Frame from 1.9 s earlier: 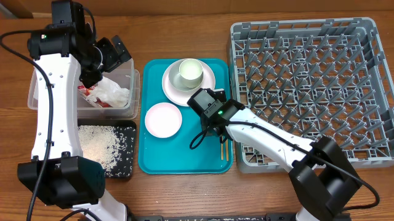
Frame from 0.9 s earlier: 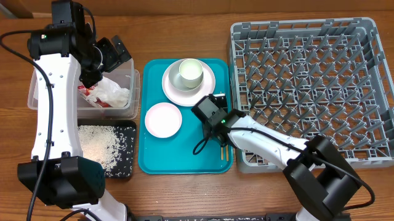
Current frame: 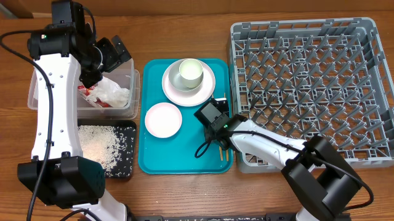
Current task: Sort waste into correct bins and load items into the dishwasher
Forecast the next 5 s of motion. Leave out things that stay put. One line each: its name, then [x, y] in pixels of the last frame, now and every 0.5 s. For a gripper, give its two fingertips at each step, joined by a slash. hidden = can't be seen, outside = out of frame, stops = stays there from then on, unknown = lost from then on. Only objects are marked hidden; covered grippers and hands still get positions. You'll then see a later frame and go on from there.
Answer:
wooden chopstick: [218, 126] [215, 106] [215, 128] [189, 148] [181, 151] stops
robot's right gripper: [218, 130]/[218, 130] [216, 116]/[216, 116] [242, 96]/[242, 96] [250, 93]/[250, 93] [216, 112]/[222, 110] [190, 143]/[196, 134] [195, 148]/[198, 141] [185, 157]/[187, 147] [184, 158]/[187, 146] [187, 157]/[190, 146] [191, 156]/[193, 147]

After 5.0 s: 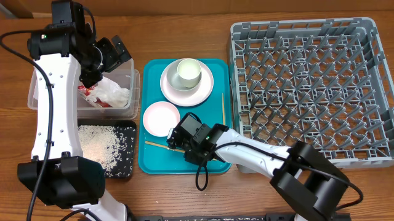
wooden chopstick: [180, 151] [181, 149] [173, 147] [167, 139] [217, 88] [235, 83] [243, 82] [245, 84] [246, 86] [246, 92] [246, 95]
robot's right gripper: [191, 156]/[193, 147] [192, 153]/[192, 153] [197, 161]/[197, 161] [182, 145]/[183, 144] [229, 90]/[229, 90] [243, 89]/[243, 89] [245, 93]/[245, 93] [246, 94]/[246, 94] [247, 95]/[247, 95] [243, 96]/[251, 95] [237, 95]/[246, 94]

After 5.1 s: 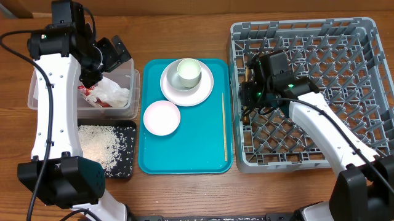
wooden chopstick: [224, 126] [224, 126] [224, 126] [224, 126] [224, 126] [224, 126] [224, 126] [224, 126] [224, 126] [221, 126] [216, 127]
robot's right gripper: [239, 95]/[247, 94] [248, 100]/[248, 100] [246, 104]/[246, 104] [251, 114]/[251, 114] [227, 98]/[229, 98] [209, 126]/[222, 123] [207, 130]/[222, 128] [213, 130]/[230, 129] [214, 132]/[228, 131] [211, 135]/[223, 133] [215, 136]/[219, 135]

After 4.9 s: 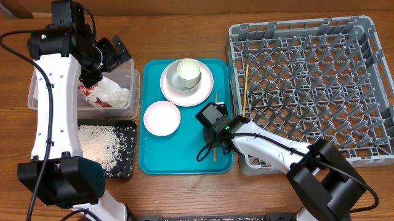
wooden chopstick: [215, 126] [216, 128] [216, 128] [216, 128] [217, 128] [222, 120] [232, 97] [238, 82] [241, 81] [242, 82] [244, 85]
robot's right gripper: [214, 136]/[220, 135] [217, 134]/[219, 134] [212, 130]/[219, 129] [213, 131]/[219, 130] [217, 132]/[218, 132] [215, 125]/[215, 125] [229, 97]/[229, 97] [244, 85]/[244, 85] [242, 77]/[243, 77] [248, 71]/[248, 71] [251, 75]/[251, 75]

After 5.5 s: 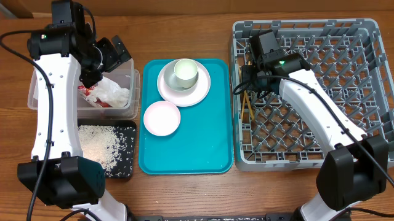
robot's right gripper: [246, 81]/[254, 81] [242, 90]/[249, 90] [240, 98]/[244, 98] [246, 97]/[249, 97] [211, 70]/[222, 66] [167, 84]/[176, 73] [165, 83]/[174, 72] [173, 80]/[183, 70] [178, 80]/[186, 73] [179, 80]/[184, 76] [182, 81]/[183, 79]

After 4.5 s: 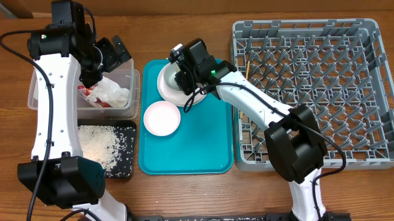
white cup: [186, 72] [186, 72] [187, 71] [207, 45] [234, 27] [236, 38] [235, 46] [236, 48] [239, 47] [243, 45] [240, 44]
robot's right gripper: [179, 80]/[184, 76] [182, 81]/[183, 79] [182, 79]/[182, 78] [186, 52]/[186, 52] [248, 26]/[248, 26] [243, 40]/[243, 40] [245, 43]/[245, 43] [246, 45]/[246, 45] [249, 47]/[249, 47] [254, 46]/[254, 46] [252, 44]/[252, 44]

